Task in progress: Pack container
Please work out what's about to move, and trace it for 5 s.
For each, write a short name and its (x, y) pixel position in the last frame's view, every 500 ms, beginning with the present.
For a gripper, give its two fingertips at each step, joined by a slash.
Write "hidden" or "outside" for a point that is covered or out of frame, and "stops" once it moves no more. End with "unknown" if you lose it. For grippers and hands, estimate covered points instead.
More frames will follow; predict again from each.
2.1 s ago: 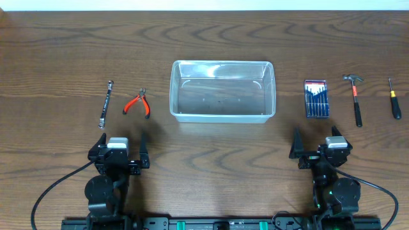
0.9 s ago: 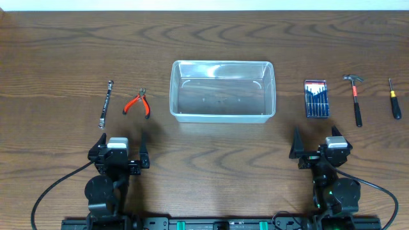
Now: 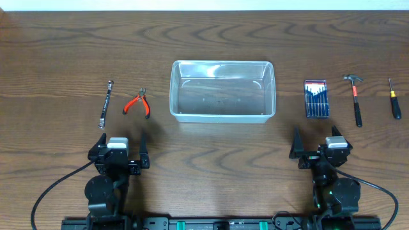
robot's right gripper: (296, 129)/(331, 127) (297, 127)/(332, 125) (295, 134)/(329, 130) (320, 132)/(362, 136) (323, 108)/(366, 107) (358, 84)/(400, 78) outside (408, 85)/outside outside (392, 92)/outside (396, 95)/outside

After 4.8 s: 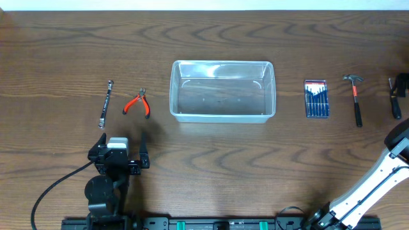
robot's right gripper: (395, 93)/outside (391, 101)/outside (387, 106)/outside (385, 109)/outside (385, 111)/outside (384, 111)/outside (381, 106)/outside (382, 105)/outside (382, 102)/outside (381, 101)/outside (383, 102)/(404, 103)

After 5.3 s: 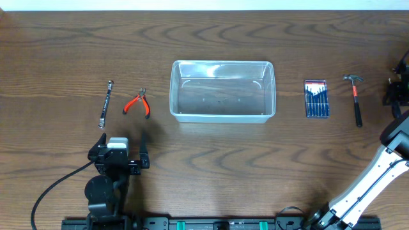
yellow and black screwdriver: (394, 101) (394, 101) (395, 101) (395, 101) (395, 101) (396, 102) (381, 68) (349, 35) (289, 18) (242, 37) (231, 56)
robot's right gripper: (387, 104)/(403, 104) (391, 104)/(404, 105) (394, 103)/(403, 103) (395, 103)/(400, 103) (396, 103)/(400, 103) (396, 103)/(400, 103) (399, 76)/(403, 76) (334, 36)/(337, 34) (285, 23)/(287, 19) (239, 45)/(240, 40) (236, 62)/(238, 59)

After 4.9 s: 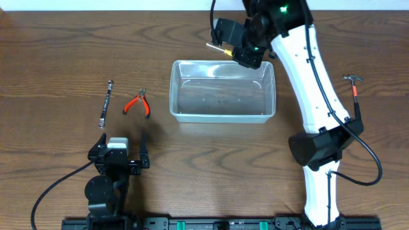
yellow and black screwdriver: (232, 54) (227, 65) (222, 81) (223, 89) (223, 93) (224, 99) (224, 103) stops
robot's right gripper: (237, 59)/(238, 56) (231, 70)/(232, 67) (226, 85)/(227, 82) (225, 93)/(226, 90) (224, 98)/(225, 95) (224, 100)/(225, 98) (225, 106)/(226, 104) (225, 106)/(226, 103) (228, 104)/(229, 102) (228, 106)/(229, 104) (226, 110)/(231, 100)

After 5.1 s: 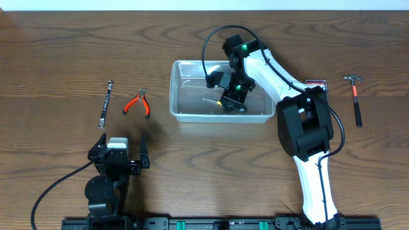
robot's right gripper: (226, 111)/(231, 99) (223, 100)/(228, 88) (217, 77)/(225, 57) (229, 78)/(240, 53) (291, 46)/(321, 34) (346, 47)/(385, 49) (365, 49)/(406, 49) (377, 49)/outside (359, 64)/(392, 65) (360, 72)/(392, 73) (361, 74)/(392, 76)

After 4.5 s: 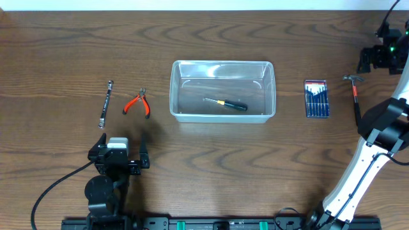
robot's right gripper: (360, 72)/(392, 73) (361, 74)/(392, 76) (354, 79)/(383, 81) (348, 77)/(377, 79) (341, 89)/(369, 91) (340, 88)/(368, 89) (340, 88)/(368, 90) (344, 89)/(364, 90) (348, 90)/(359, 90) (352, 90)/(356, 90) (354, 90)/(354, 90)

